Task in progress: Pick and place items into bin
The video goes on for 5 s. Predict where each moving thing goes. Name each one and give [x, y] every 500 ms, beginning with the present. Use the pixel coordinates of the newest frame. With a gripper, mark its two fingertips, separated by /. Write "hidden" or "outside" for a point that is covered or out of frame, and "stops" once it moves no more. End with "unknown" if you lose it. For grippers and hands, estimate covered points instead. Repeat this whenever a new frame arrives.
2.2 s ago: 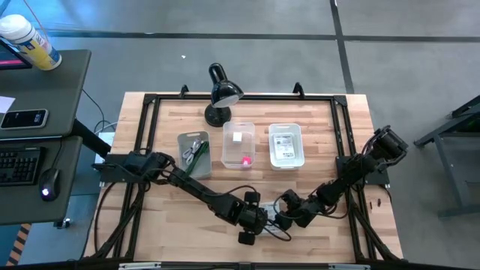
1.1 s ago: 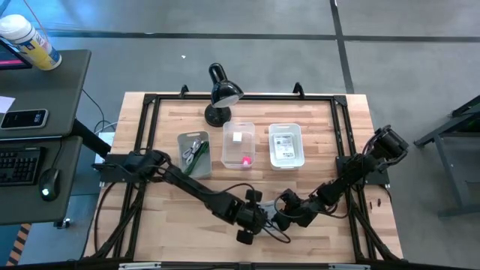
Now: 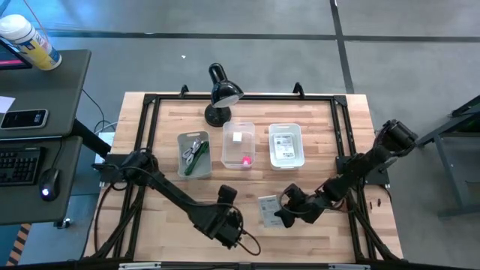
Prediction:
white labeled packet: [271, 211] [275, 186] [279, 172] [283, 157] [286, 146] stops
robot's left gripper: [230, 201]/[228, 206] [234, 201]/[232, 206] [238, 203]/[236, 209] [240, 204]/[239, 210] [240, 203]/[239, 209] [240, 203]/[239, 209] [240, 203]/[239, 209] [254, 192]/[252, 196] [251, 151]/[251, 155] [265, 148]/[264, 155] [278, 132]/[275, 139]
robot's right gripper: [275, 215]/[276, 214] [279, 192]/[280, 191] [290, 156]/[291, 155] [289, 146]/[291, 146] [284, 146]/[286, 145] [284, 144]/[289, 143] [287, 140]/[293, 138] [288, 132]/[292, 129] [301, 131]/[304, 126] [307, 133]/[308, 125] [313, 134]/[314, 125]

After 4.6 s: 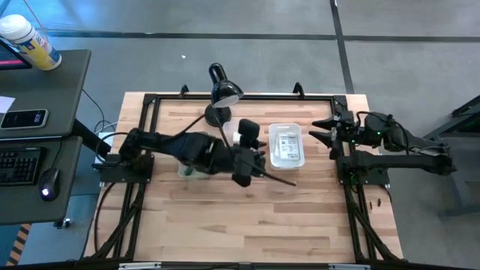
robot's left gripper: [265, 144]/[264, 151] [274, 130]/[272, 137] [233, 128]/[234, 135] [199, 132]/[200, 140] [182, 143]/[183, 150] [174, 147]/[175, 154] [168, 154]/[169, 161] [172, 145]/[173, 152] [176, 145]/[177, 152] [178, 144]/[179, 151] [187, 155]/[186, 161]
robot's right gripper: [308, 132]/[310, 124] [314, 132]/[315, 124] [317, 132]/[317, 122] [317, 140]/[316, 129] [316, 145]/[314, 135] [312, 151]/[309, 142] [314, 155]/[311, 146] [314, 157]/[311, 147] [307, 155]/[305, 147] [310, 154]/[308, 145] [304, 156]/[303, 148]

